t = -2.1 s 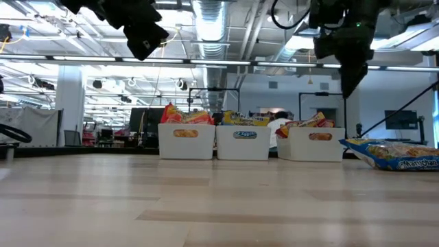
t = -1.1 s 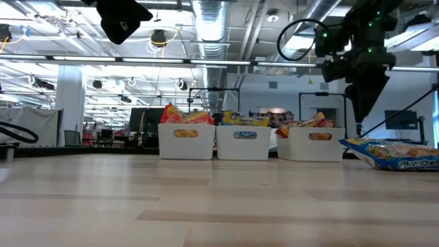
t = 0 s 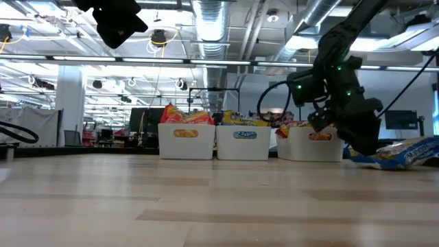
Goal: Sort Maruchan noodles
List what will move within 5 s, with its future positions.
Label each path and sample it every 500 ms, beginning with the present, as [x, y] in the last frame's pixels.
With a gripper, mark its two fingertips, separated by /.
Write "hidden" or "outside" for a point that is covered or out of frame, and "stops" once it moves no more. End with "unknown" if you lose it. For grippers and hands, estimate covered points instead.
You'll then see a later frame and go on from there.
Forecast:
blue Maruchan noodle packet: [396, 154] [347, 136] [298, 118] [248, 99] [246, 102] [243, 104] [245, 105] [247, 116] [247, 126] stops
robot's left gripper: [145, 27]/[139, 12] [146, 29]/[139, 16] [157, 42]/[153, 31] [156, 38]/[155, 32] [149, 38]/[148, 33] [146, 44]/[145, 39] [145, 45]/[144, 40] [146, 45]/[144, 40] [145, 44]/[143, 39] [144, 44]/[143, 39] [141, 48]/[139, 43]
robot's right gripper: [373, 164]/[368, 167] [356, 160]/[355, 160] [315, 129]/[315, 129] [243, 84]/[243, 84] [238, 67]/[238, 66] [238, 85]/[238, 85] [243, 83]/[244, 83] [244, 95]/[244, 95] [239, 112]/[239, 112] [230, 120]/[235, 118] [237, 98]/[246, 94]

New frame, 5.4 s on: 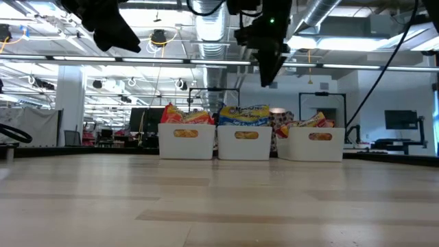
red Maruchan noodle packet: hidden hidden hidden hidden hidden hidden hidden hidden hidden [401, 104] [332, 93]
robot's right gripper: [263, 87]/[269, 84] [345, 72]/[343, 76] outside outside outside outside outside outside outside [404, 83]/[404, 83] [321, 77]/[321, 77]

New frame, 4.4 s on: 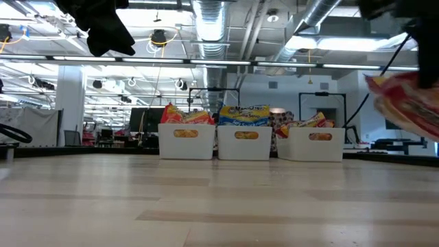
red Maruchan noodle packet: [415, 106] [346, 95] [311, 95] [313, 110] [316, 121] [312, 123] [309, 124] stops
robot's left gripper: [134, 53]/[133, 45] [135, 53]/[134, 46] [135, 53]/[133, 47] [136, 54]/[134, 48] [137, 55]/[136, 51] [136, 56]/[135, 52] [134, 58]/[132, 55] stops
robot's right gripper: [429, 90]/[429, 90] [329, 77]/[329, 77] [308, 82]/[308, 82] [309, 98]/[309, 98] [311, 116]/[311, 116] [305, 122]/[305, 122] [303, 126]/[307, 123] [311, 118]/[317, 113] [322, 112]/[327, 105] [330, 130]/[337, 123] [329, 123]/[334, 117]

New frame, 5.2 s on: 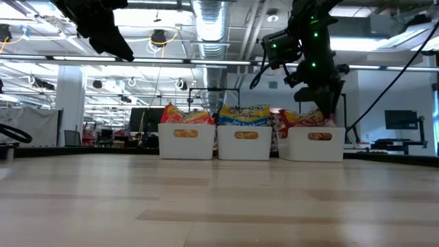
robot's left gripper: [133, 59]/[132, 55] [133, 59]/[132, 55] [133, 59]/[132, 55] [136, 56]/[134, 52] [132, 37]/[131, 32] [125, 33]/[123, 27] [115, 45]/[109, 37] [110, 62]/[102, 55] [106, 65]/[96, 59] stops
robot's right gripper: [330, 118]/[334, 112] [313, 98]/[318, 92] [322, 115]/[327, 109] [321, 113]/[326, 107] [328, 110]/[332, 103] [329, 96]/[333, 89] [308, 54]/[316, 52] [307, 49]/[314, 50] [317, 71]/[322, 74] [333, 84]/[328, 90] [335, 82]/[330, 86]

